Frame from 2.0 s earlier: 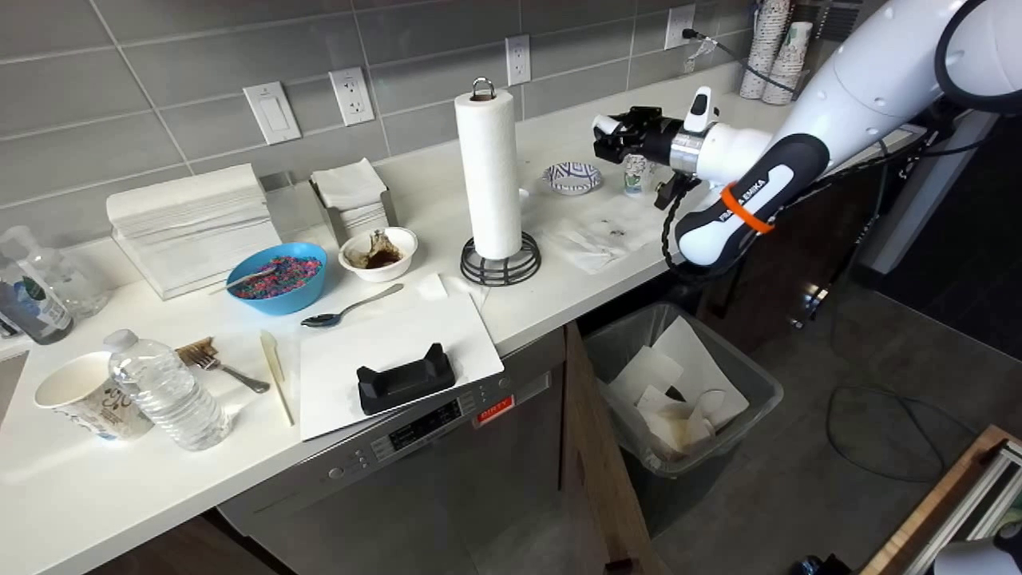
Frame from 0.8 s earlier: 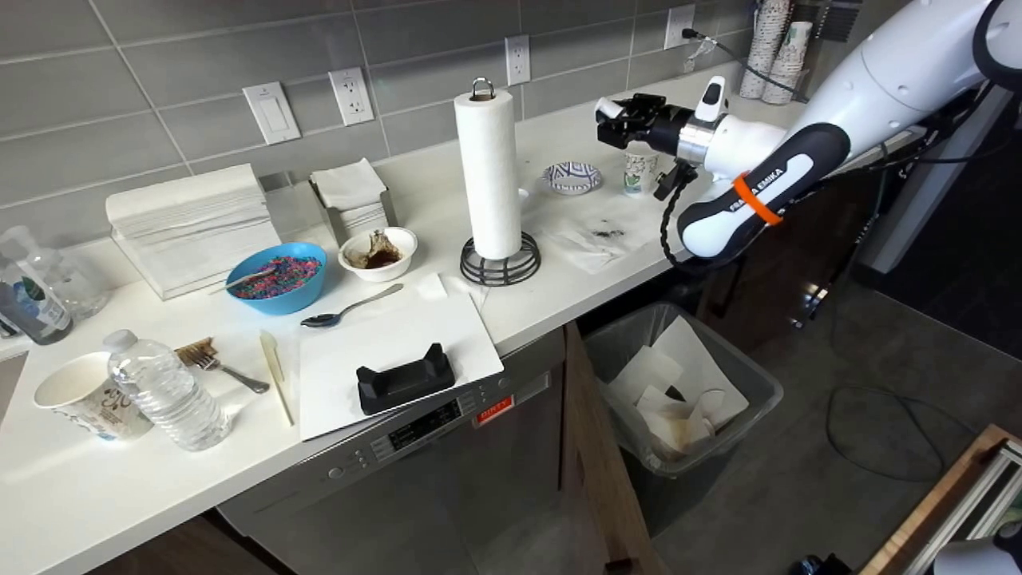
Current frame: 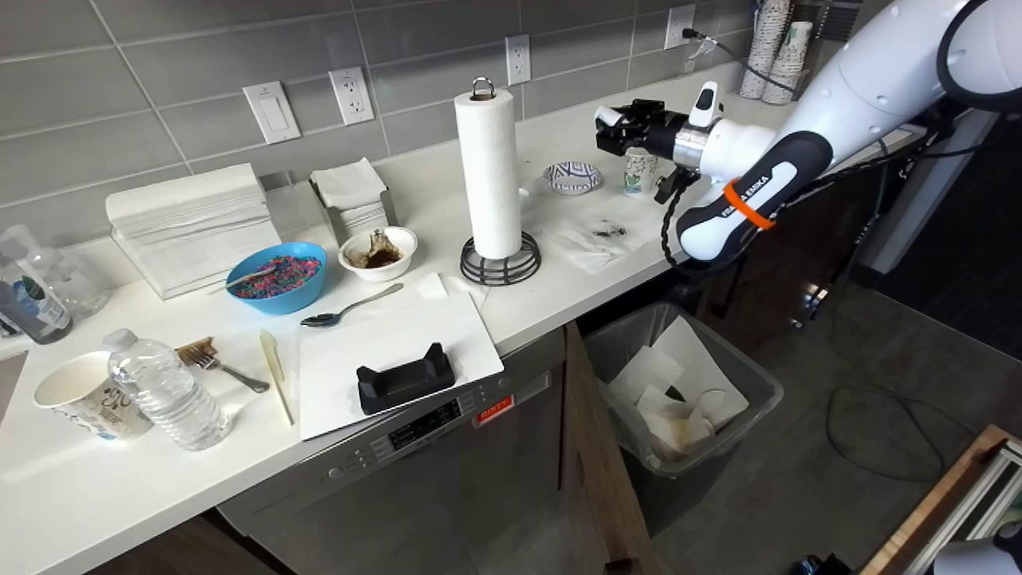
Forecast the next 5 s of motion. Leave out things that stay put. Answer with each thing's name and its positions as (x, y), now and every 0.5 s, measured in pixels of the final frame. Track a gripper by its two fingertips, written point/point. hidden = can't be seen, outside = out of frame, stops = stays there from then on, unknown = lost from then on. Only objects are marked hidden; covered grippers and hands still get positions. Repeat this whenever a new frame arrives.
small white cylindrical container: (608, 118) (608, 91) (620, 112) (609, 105) (607, 78) (613, 97) (608, 113) (607, 130) (612, 146) (618, 159) (645, 155)
gripper: (601, 114)/(590, 124) (600, 88)/(588, 97) (613, 109)/(601, 119) (607, 116)/(595, 127) (597, 70)/(585, 80) (604, 93)/(593, 103) (602, 109)/(592, 121) (602, 129)/(594, 143) (608, 144)/(602, 159) (616, 157)/(612, 172) (644, 153)/(643, 168)

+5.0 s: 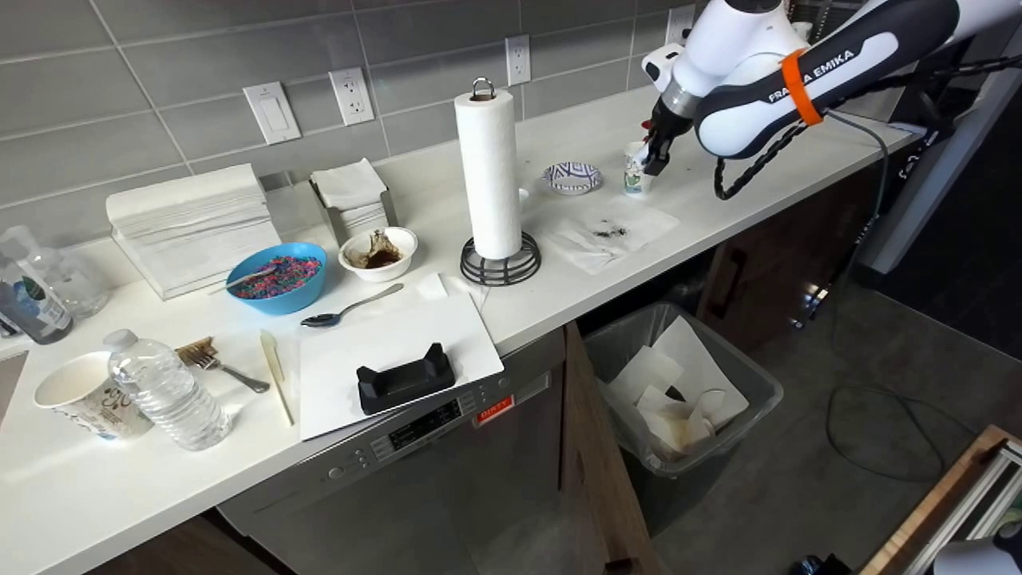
small white cylindrical container: (645, 155) (677, 153) (690, 160) (693, 160) (695, 161) (704, 187) (715, 222) (726, 256) (690, 363) (663, 404) (655, 401)
gripper: (644, 153)/(643, 168) (677, 147)/(677, 162) (692, 155)/(692, 169) (694, 159)/(694, 171) (693, 160)/(695, 173) (695, 161)/(694, 172) (707, 240)/(700, 252) (724, 258)/(714, 270) (725, 249)/(705, 273) (727, 232)/(703, 263) (715, 180)/(689, 214)

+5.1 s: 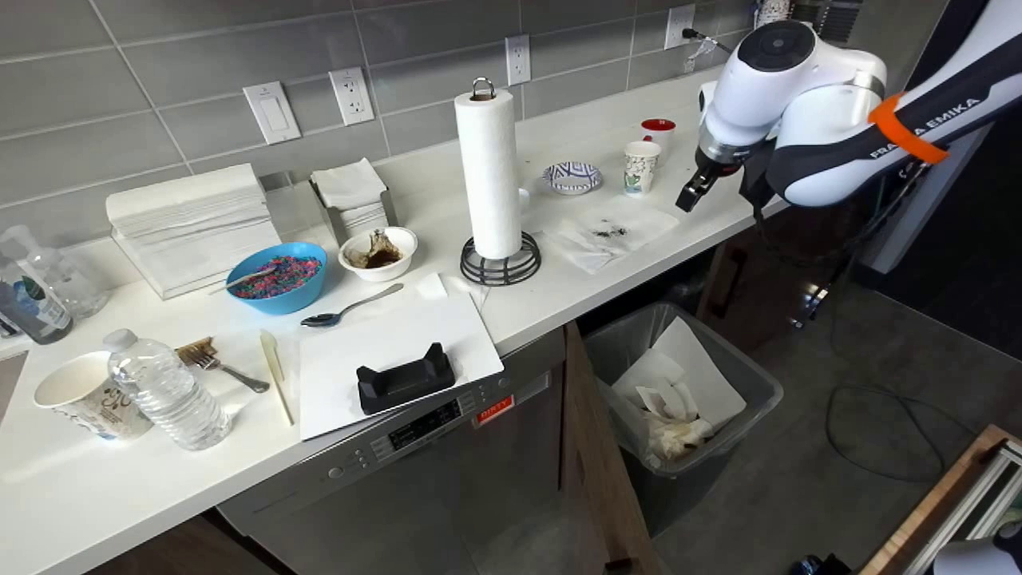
stained white paper towel: (608, 233) (608, 233) (608, 233) (608, 233) (608, 233) (609, 233) (611, 234) (619, 239) (630, 246) (647, 262) (662, 288)
gripper: (714, 173)/(686, 207) (689, 152)/(655, 177) (647, 179)/(615, 195) (632, 186)/(605, 207) (619, 197)/(594, 218) (618, 209)/(593, 229) (615, 215)/(591, 235) (620, 223)/(596, 243) (632, 232)/(607, 251) (647, 244)/(622, 264) (671, 254)/(644, 276)

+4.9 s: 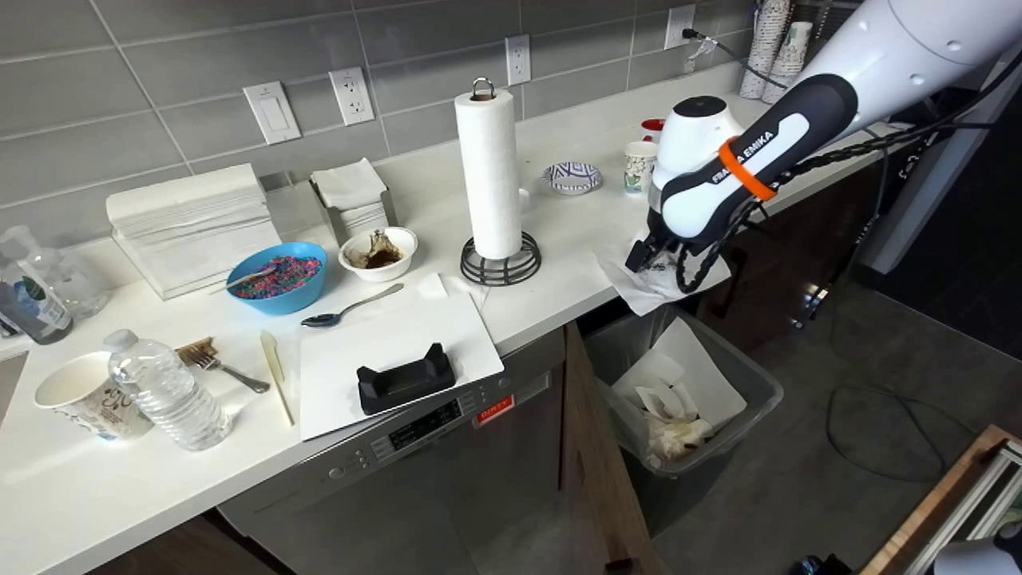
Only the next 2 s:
stained white paper towel: (661, 275) (666, 366) (661, 396) stops
gripper: (668, 253)/(641, 274) (690, 266)/(663, 290) (700, 268)/(674, 294) (696, 246)/(668, 272) (680, 201)/(640, 220)

